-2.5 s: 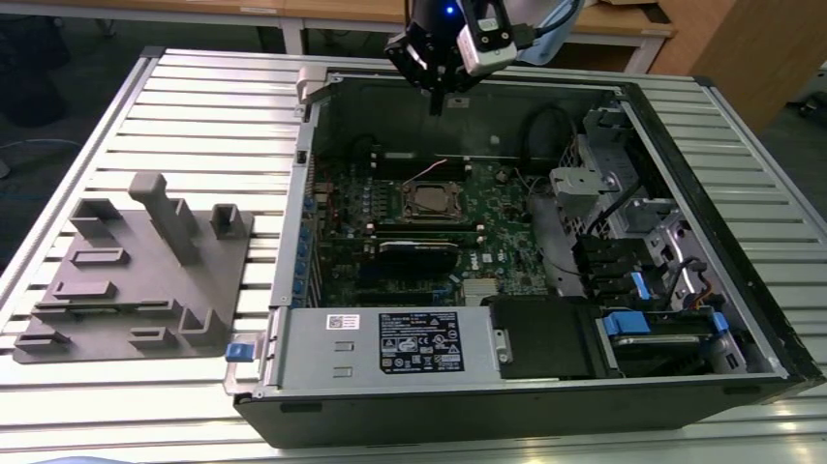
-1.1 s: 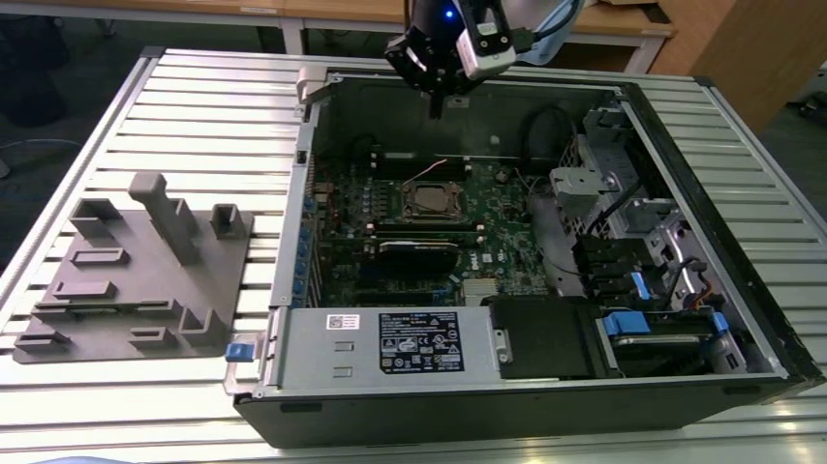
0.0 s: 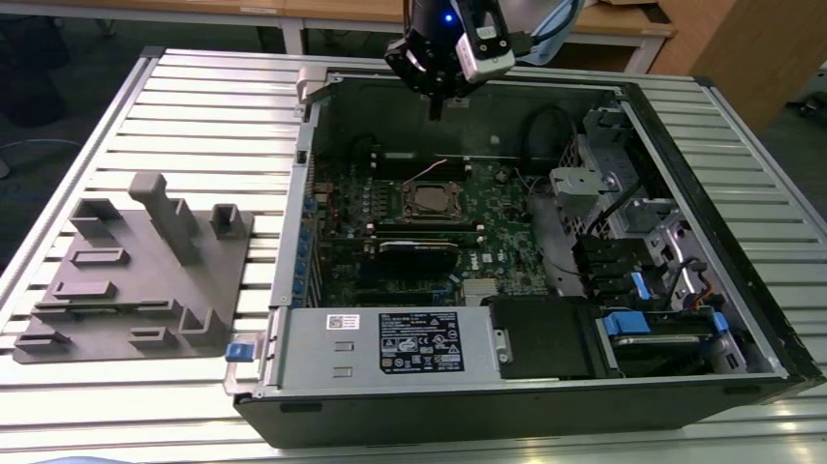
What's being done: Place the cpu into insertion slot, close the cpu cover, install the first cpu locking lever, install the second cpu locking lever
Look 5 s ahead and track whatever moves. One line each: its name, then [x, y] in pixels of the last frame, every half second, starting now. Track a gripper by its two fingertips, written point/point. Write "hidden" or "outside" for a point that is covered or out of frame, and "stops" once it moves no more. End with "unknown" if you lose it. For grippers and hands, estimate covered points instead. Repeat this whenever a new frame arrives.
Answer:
gripper: [437, 114]/[436, 114] [437, 115]/[436, 115] [437, 115]/[436, 115] [437, 115]/[436, 115] [436, 120]/[436, 120] [435, 126]/[435, 126] [435, 131]/[434, 131] [434, 136]/[434, 136] stops

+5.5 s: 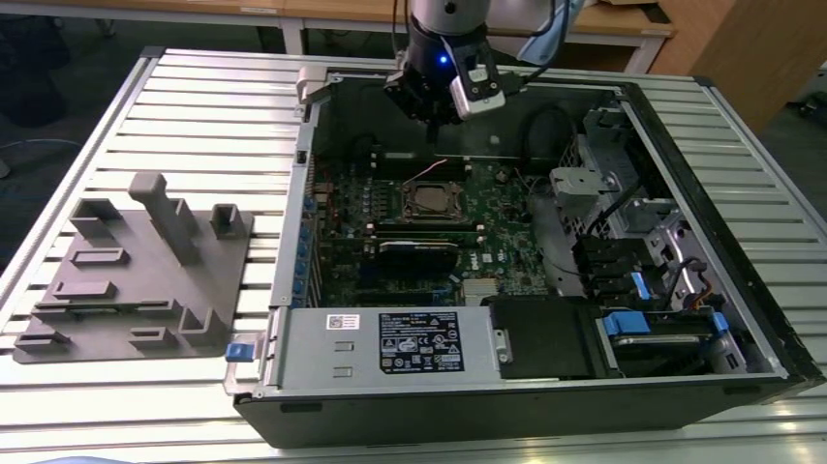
gripper: [433, 138]/[433, 138] [433, 141]/[433, 141] [433, 146]/[433, 146] [433, 149]/[432, 148] [433, 149]/[432, 148] [433, 149]/[432, 149] [432, 150]/[432, 150] [432, 151]/[432, 151] [432, 153]/[431, 153] stops

